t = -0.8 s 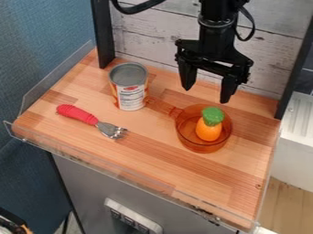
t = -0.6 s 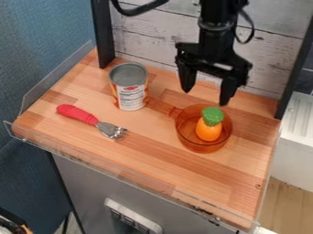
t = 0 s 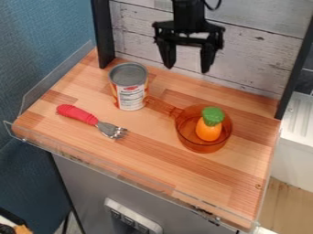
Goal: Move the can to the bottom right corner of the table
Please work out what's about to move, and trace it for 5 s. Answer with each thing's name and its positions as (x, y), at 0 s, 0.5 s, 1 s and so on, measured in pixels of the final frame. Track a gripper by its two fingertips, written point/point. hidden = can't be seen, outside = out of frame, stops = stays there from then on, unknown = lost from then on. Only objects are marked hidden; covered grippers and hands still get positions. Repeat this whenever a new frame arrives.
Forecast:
tin can: (129, 86) (129, 86) (129, 86) (129, 86) (126, 89) (116, 101) (112, 115) (119, 129) (126, 144) (154, 153) (172, 160)
red-handled fork: (90, 121) (90, 121) (90, 121) (90, 121) (90, 121) (87, 124) (83, 128) (81, 130) (79, 132) stops
black robot gripper: (169, 68)/(204, 73) (150, 54)/(184, 57) (132, 52)/(163, 55) (120, 64)/(153, 68) (112, 75)/(145, 79) (104, 86)/(137, 91) (99, 100)/(133, 104) (102, 115)/(138, 113) (105, 130)/(142, 123) (128, 141)/(168, 131) (143, 143)/(182, 131)

